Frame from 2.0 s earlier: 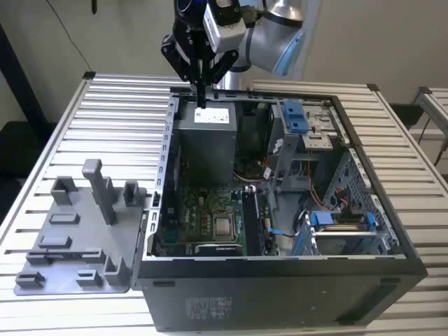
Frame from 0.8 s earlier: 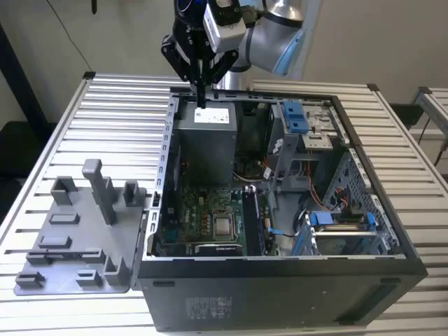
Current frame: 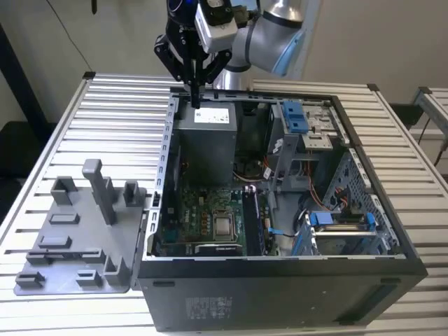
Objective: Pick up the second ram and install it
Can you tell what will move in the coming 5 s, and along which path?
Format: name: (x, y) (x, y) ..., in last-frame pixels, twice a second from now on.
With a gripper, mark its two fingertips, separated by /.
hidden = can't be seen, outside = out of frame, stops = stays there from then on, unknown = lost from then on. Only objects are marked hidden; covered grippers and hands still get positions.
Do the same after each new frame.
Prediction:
black robot gripper: (195, 108)/(197, 107) (187, 108)/(190, 108) (179, 109)/(183, 109) (171, 111)/(175, 110) (162, 113)/(166, 112) (153, 115)/(156, 114) (143, 117)/(147, 116) (134, 119)/(138, 118) (125, 120)/(129, 119) (117, 121)/(120, 120) (108, 121)/(112, 121)

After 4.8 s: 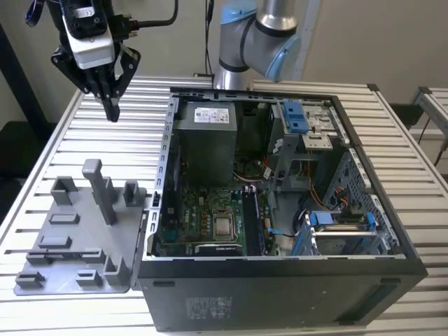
black robot gripper: (112, 121)/(115, 120) (102, 122)/(106, 121) (93, 123)/(96, 122) (83, 124)/(86, 123) (73, 125)/(76, 125) (63, 126)/(66, 126) (52, 128)/(57, 127) (46, 132)/(51, 132) (43, 139)/(47, 139) (40, 146)/(44, 146) (36, 156)/(40, 157)

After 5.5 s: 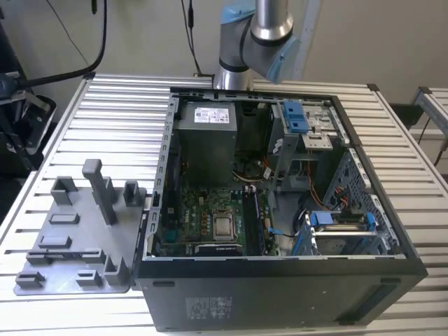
black robot gripper: (31, 169)/(36, 170) (30, 175)/(34, 175) (29, 178)/(33, 178) stops

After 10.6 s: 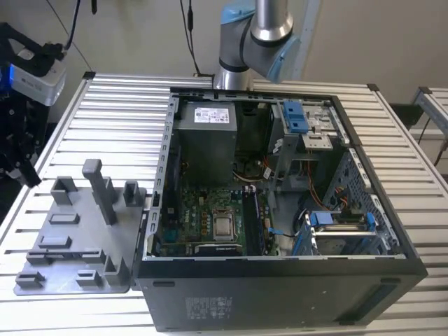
black robot gripper: (34, 187)/(38, 183) (34, 188)/(38, 184) (35, 189)/(39, 185) (35, 190)/(40, 186) (36, 190)/(40, 186) (35, 191)/(41, 186) (32, 195)/(44, 182) (30, 198)/(46, 180) (29, 200)/(47, 179) (30, 202)/(48, 181) (32, 204)/(49, 184)

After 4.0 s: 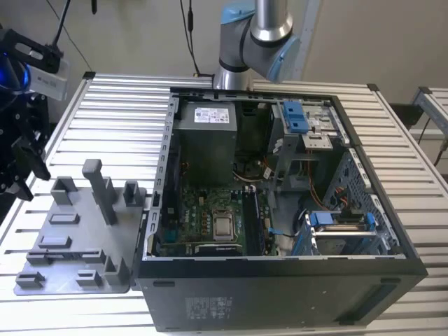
black robot gripper: (29, 200)/(47, 179) (30, 202)/(48, 181) (32, 204)/(49, 184) (34, 206)/(51, 186) (35, 209)/(51, 189) (36, 212)/(52, 192) (37, 215)/(53, 194) (38, 218)/(53, 197) (38, 220)/(53, 199) (38, 222)/(53, 201) (39, 225)/(53, 204)

